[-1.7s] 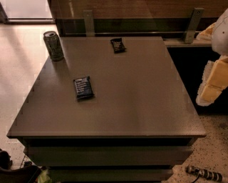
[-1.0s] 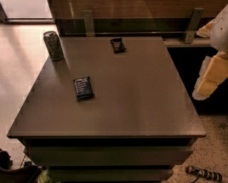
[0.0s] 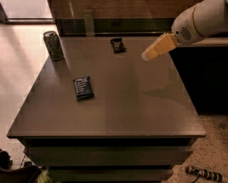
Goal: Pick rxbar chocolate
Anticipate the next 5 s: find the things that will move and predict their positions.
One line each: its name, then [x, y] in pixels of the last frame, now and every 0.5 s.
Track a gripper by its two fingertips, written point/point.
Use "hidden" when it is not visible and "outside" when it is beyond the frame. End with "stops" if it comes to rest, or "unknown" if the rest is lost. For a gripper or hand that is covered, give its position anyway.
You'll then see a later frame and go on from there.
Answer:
robot gripper: [145, 57]/[178, 20] [136, 45]/[172, 14] [128, 39]/[165, 13] [119, 36]/[154, 14] [108, 34]/[140, 18] [106, 37]/[136, 23] [104, 41]/[134, 28] [103, 47]/[132, 33] [102, 52]/[130, 38] [104, 51]/[127, 39] [110, 48]/[122, 40]

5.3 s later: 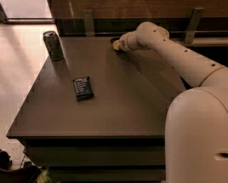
black chocolate RXBAR: [118, 45] [118, 45] [118, 45] [118, 45] [118, 45] [117, 45] [117, 45] [117, 45] [117, 45] [117, 39] [116, 34]
robot gripper: [114, 46]/[119, 42] [114, 46]/[118, 42] [114, 46]/[118, 42] [114, 46]/[118, 42] [114, 46]/[118, 42] [114, 46]/[118, 42] [114, 46]/[118, 42] [114, 46]/[118, 42] [114, 46]/[118, 42] [113, 40]/[117, 36] [112, 35]/[116, 31]

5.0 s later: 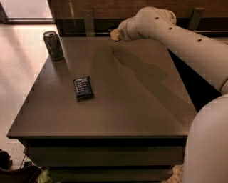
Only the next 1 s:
black chocolate RXBAR: [116, 34] [115, 30] [114, 25]
robot gripper: [112, 35]/[116, 31] [112, 32]/[116, 28] [111, 29]/[115, 24]

